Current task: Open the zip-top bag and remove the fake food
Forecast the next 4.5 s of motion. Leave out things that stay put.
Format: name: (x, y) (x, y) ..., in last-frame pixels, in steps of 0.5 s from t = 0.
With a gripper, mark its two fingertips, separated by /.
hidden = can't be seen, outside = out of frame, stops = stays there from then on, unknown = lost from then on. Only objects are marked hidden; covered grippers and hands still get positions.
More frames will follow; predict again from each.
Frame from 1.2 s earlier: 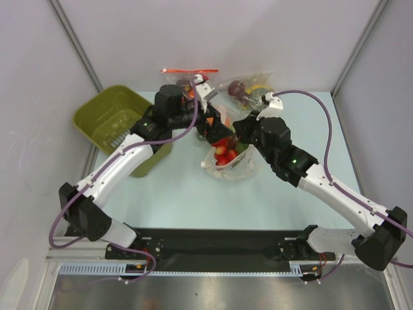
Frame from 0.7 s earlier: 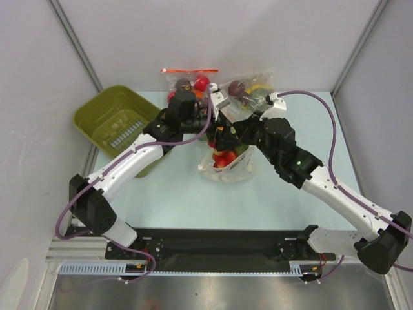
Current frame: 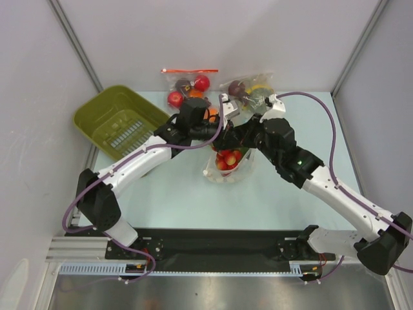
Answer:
clear zip-top bag: (228, 161) (226, 161) (225, 161) (225, 162) (223, 156) (228, 163) (236, 164) (241, 172) (248, 187) (248, 187)
bunch of red fake fruit with green leaves: (229, 154) (226, 154) (226, 155) (225, 155) (223, 148) (215, 126) (174, 109) (132, 130) (133, 145) (132, 145)
robot's left gripper: (241, 143)/(242, 144) (237, 143)/(238, 144) (236, 143)/(237, 144) (236, 143)/(237, 144) (231, 134)/(232, 135) (222, 109)/(223, 109) (162, 88)/(163, 88) (125, 110)/(127, 109) (112, 118)/(132, 110) (113, 118)/(133, 111)
robot's right gripper: (237, 127)/(237, 127) (263, 119)/(278, 123) (248, 139)/(261, 143) (246, 141)/(254, 144) (253, 145)/(253, 145) (259, 151)/(259, 151) (271, 152)/(271, 152) (265, 148)/(284, 154) (266, 142)/(287, 148) (270, 132)/(292, 139)

